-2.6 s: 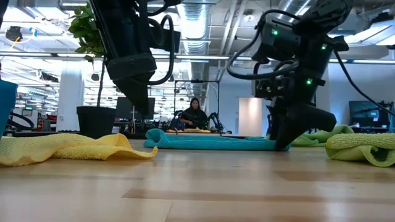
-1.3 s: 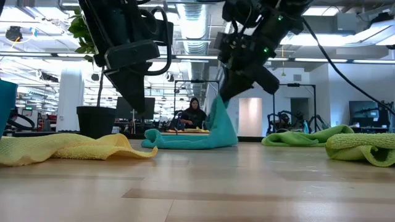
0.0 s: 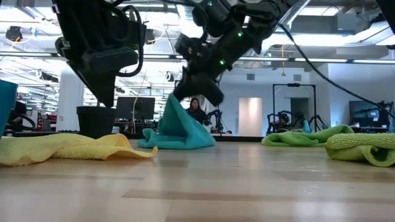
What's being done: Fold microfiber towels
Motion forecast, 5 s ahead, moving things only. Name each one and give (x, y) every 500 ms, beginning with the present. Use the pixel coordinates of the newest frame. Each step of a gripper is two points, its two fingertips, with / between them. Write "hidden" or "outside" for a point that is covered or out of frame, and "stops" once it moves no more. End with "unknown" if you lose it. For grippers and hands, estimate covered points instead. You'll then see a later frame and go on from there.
teal microfiber towel: (178, 130) (177, 130) (176, 129) (174, 132) (172, 135) (172, 136) (172, 136) (172, 137) (172, 137) (172, 139) (173, 141)
robot's left gripper: (105, 101)/(110, 106) (104, 100)/(109, 105) (103, 101)/(108, 105) (98, 100)/(103, 105) (130, 105)/(131, 111) (154, 125)/(154, 132) (157, 131)/(156, 136) (157, 133)/(153, 138) (167, 121)/(160, 132) (170, 127)/(165, 137) (166, 141)/(160, 154)
robot's right gripper: (170, 98)/(169, 98) (166, 97)/(166, 95) (165, 100)/(164, 92) (167, 99)/(167, 87) (215, 60)/(210, 57) (255, 6)/(242, 12) (257, 5)/(244, 12) (256, 9)/(243, 15) (256, 9)/(243, 15) (257, 10)/(244, 17) (260, 13)/(246, 19)

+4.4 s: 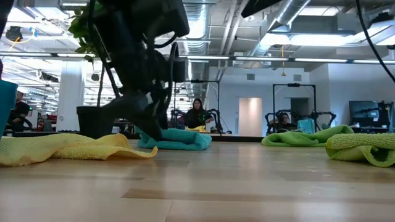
teal microfiber towel: (172, 138) (173, 141) (173, 141) (137, 129) (77, 114) (31, 105) (9, 100) (6, 83) hidden hidden hidden
robot's left gripper: (167, 128)/(161, 138) (166, 143)/(159, 155) (161, 150)/(160, 150) (134, 125)/(134, 125) (61, 80)/(61, 80) outside outside outside outside outside outside
robot's right gripper: (257, 10)/(244, 16) (260, 13)/(246, 19) (260, 13)/(246, 19) (260, 13)/(246, 18) (262, 10)/(247, 17) (260, 3)/(245, 12) (259, 2)/(244, 11) (258, 2)/(244, 12) (258, 2)/(244, 12) (258, 2)/(244, 12) outside/(240, 8)

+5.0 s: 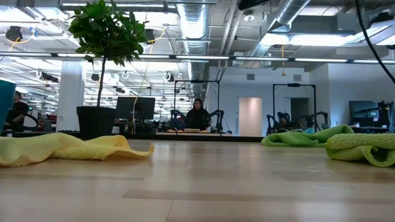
yellow microfiber towel: (67, 149) (67, 149) (67, 149) (67, 149) (67, 149) (67, 149) (69, 148) (80, 148) (110, 144) (151, 139) (179, 134)
robot's left gripper: outside outside outside outside outside outside outside outside (46, 64)/(48, 55) (120, 71)/(120, 66) (146, 104)/(150, 103)
robot's right gripper: outside/(240, 8) (213, 60)/(197, 60) (171, 98)/(150, 89) (154, 126)/(131, 112) (157, 147)/(134, 132) (146, 161)/(129, 144) (146, 162)/(141, 158) (168, 155)/(168, 154) (202, 116)/(202, 116) (213, 90)/(213, 90) (219, 79)/(219, 79)

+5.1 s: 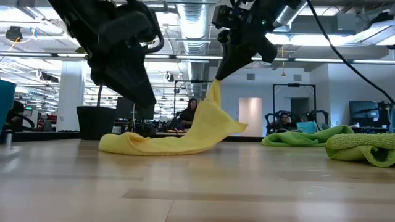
yellow microfiber towel: (182, 133) (182, 133) (177, 133) (171, 134) (167, 135) (164, 139) (162, 143) (160, 146) (160, 146) (160, 145) (161, 127)
robot's left gripper: (148, 106)/(154, 104) (143, 133)/(149, 132) (127, 140)/(133, 142) (110, 136)/(111, 136) (74, 137)/(74, 137) (72, 138)/(72, 138) (80, 135)/(80, 135) (78, 135)/(78, 135) (77, 136)/(77, 136) (79, 135)/(79, 135) (94, 101)/(94, 101)
robot's right gripper: (219, 79)/(219, 79) (218, 79)/(218, 78) (218, 79)/(218, 79) (221, 81)/(220, 80) (223, 82)/(223, 82) (226, 84)/(225, 82) (237, 79)/(224, 78) (242, 135)/(226, 128) (244, 151)/(231, 143) (239, 146)/(238, 145) (228, 100)/(228, 100)

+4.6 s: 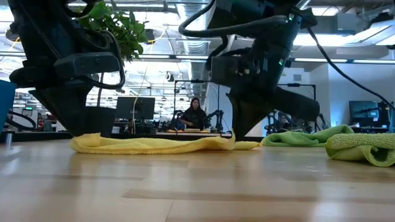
yellow microfiber towel: (160, 145) (162, 122) (188, 107) (208, 102) (239, 110) (238, 109) (237, 107) (236, 108) (236, 108) (231, 106) (219, 101)
robot's left gripper: (81, 134)/(81, 134) (94, 94)/(94, 94) (126, 67)/(126, 67) (145, 57)/(145, 57) (152, 51)/(152, 51) (194, 72)/(194, 72) (211, 86)/(211, 86) (211, 89)/(213, 90) (212, 106)/(215, 108) (204, 124)/(207, 128) (199, 110)/(199, 110)
robot's right gripper: (236, 139)/(235, 138) (227, 91)/(227, 91) (231, 66)/(231, 66) (243, 53)/(243, 53) (241, 51)/(241, 51) (240, 49)/(240, 49) (244, 40)/(244, 40) (244, 41)/(244, 41) (245, 41)/(245, 41) stops

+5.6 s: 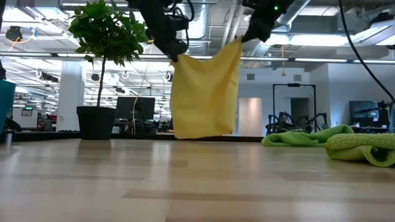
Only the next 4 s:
yellow microfiber towel: (205, 94) (201, 109) (198, 118) (190, 133) (189, 131) (191, 133) (191, 136) (190, 140) (190, 141)
robot's left gripper: (176, 61)/(176, 61) (152, 85)/(152, 85) (132, 102)/(132, 102) (120, 120)/(120, 120) (133, 116)/(133, 116) (137, 119)/(137, 119) (142, 124)/(143, 124) (141, 122)/(145, 125) (131, 129)/(129, 134)
robot's right gripper: (242, 41)/(243, 41) (253, 74)/(253, 74) (271, 96)/(271, 96) (284, 137)/(284, 137) (263, 127)/(263, 127) (248, 127)/(248, 127) (249, 128)/(249, 128) (249, 131)/(249, 126) (239, 110)/(239, 106)

